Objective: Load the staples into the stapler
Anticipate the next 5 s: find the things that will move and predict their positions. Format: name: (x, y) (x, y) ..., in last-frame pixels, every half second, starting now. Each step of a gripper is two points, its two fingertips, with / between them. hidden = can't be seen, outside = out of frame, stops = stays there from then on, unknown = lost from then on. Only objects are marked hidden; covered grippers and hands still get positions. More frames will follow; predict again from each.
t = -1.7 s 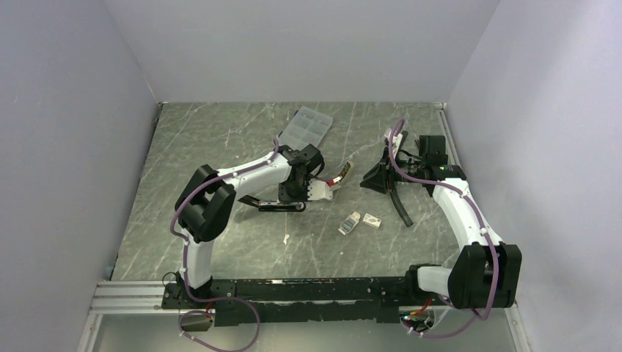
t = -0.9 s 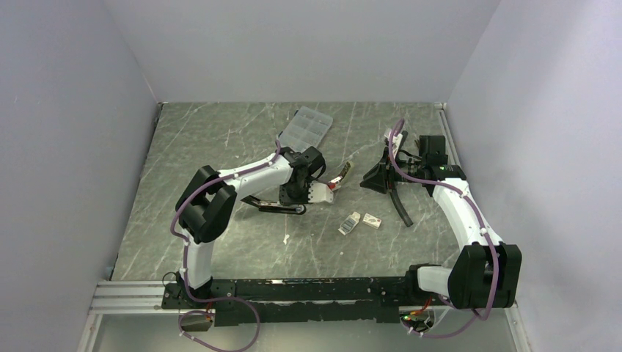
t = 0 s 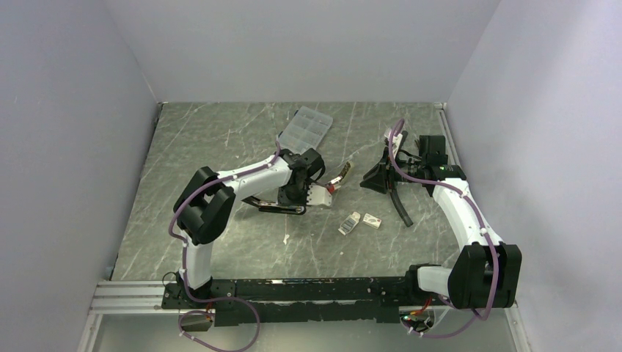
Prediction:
robot's left gripper: (285, 203)/(284, 206) (283, 205)/(282, 211) (285, 198)/(284, 208) (278, 187)/(278, 197) (275, 190)/(276, 199) (274, 193)/(274, 202) (273, 195)/(273, 204) (276, 197)/(276, 206) (281, 199)/(281, 207) (282, 194)/(282, 202) (292, 193)/(292, 201)

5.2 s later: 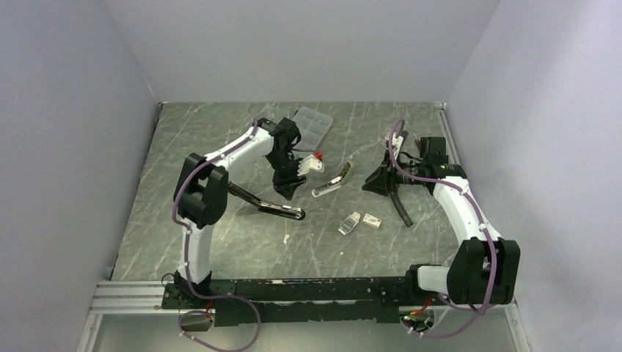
robot's left gripper: (292, 193)/(291, 200) (289, 201)/(287, 208) (290, 201)/(287, 208) (290, 203)/(288, 209) (290, 203)/(288, 207) (290, 204)/(289, 207) (290, 204)/(289, 206) (292, 194)/(292, 196) (319, 182)/(320, 185) stops
robot's right gripper: (363, 186)/(365, 181) (363, 186)/(365, 181) (363, 186)/(365, 181) (363, 186)/(365, 181) (363, 186)/(365, 181) (363, 186)/(365, 181) (363, 186)/(365, 181) (363, 186)/(365, 181) (374, 177)/(377, 173) stops

